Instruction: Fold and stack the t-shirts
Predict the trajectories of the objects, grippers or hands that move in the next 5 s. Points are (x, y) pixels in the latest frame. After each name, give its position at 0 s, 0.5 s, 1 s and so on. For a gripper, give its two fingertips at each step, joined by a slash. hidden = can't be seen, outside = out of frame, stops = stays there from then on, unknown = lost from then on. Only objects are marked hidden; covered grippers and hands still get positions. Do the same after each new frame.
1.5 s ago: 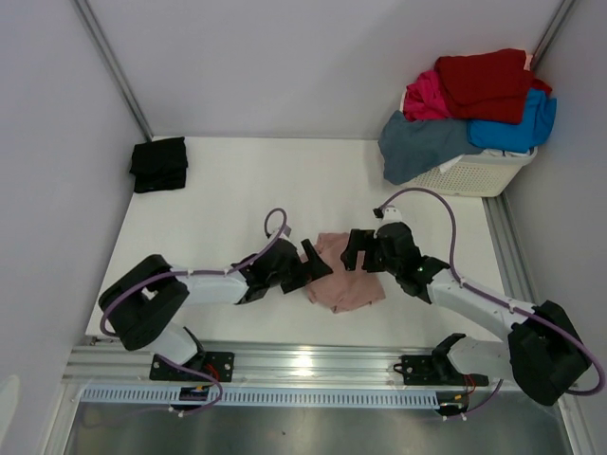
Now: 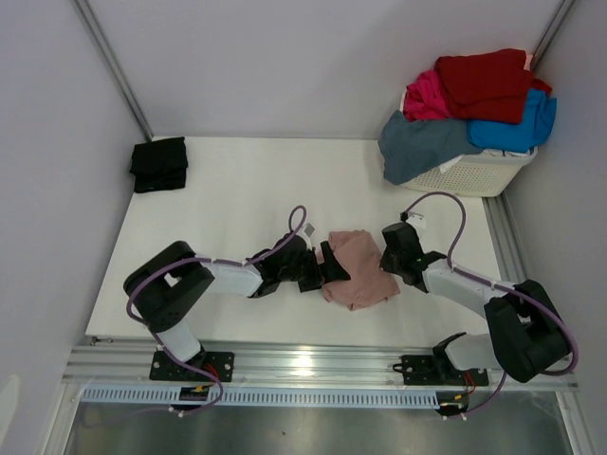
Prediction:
pink t-shirt: (358, 270) (360, 270) (365, 270) (369, 270) (358, 261) (334, 232) (310, 210) (280, 199) (233, 174) (187, 168) (160, 184)
robot's left gripper: (327, 286)/(348, 278) (336, 283)/(357, 277) (352, 284)/(367, 279) (361, 285)/(368, 283) (341, 270)/(351, 271) (322, 228)/(332, 230) (292, 206)/(303, 207) (278, 204)/(288, 204) (210, 169)/(222, 166) (144, 161)/(156, 153) (149, 195)/(158, 187)
robot's right gripper: (387, 260)/(387, 260) (381, 264)/(381, 264) (381, 265)/(381, 265) (383, 265)/(383, 265) (372, 245)/(397, 252) (377, 243)/(404, 250) (378, 244)/(405, 251) (377, 246)/(404, 252) stops

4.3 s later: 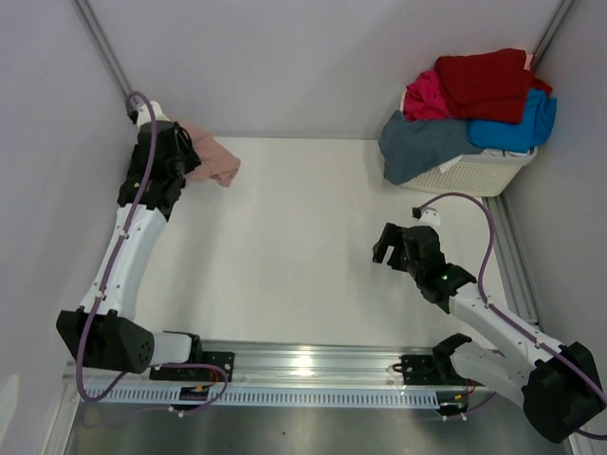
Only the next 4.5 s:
pink t-shirt: (204, 155) (165, 186) (169, 164) (168, 148) (172, 143) (173, 155) (172, 161) stops
robot's left gripper: (179, 155)/(191, 150) (135, 189)/(144, 181) (151, 168)/(160, 160) (142, 135)/(149, 127) (156, 145)/(162, 138) (169, 171)/(173, 163) (156, 182)/(169, 159) (158, 157)/(176, 140) (242, 160)/(273, 169) (246, 208)/(279, 216)
robot's right gripper: (375, 247)/(402, 253) (373, 247)/(401, 252) (374, 247)/(402, 253) (377, 260)/(405, 267) (365, 271)/(396, 276) (363, 264)/(395, 269) (372, 256)/(406, 261) (374, 249)/(408, 253) (379, 237)/(414, 240) (379, 235)/(414, 238)

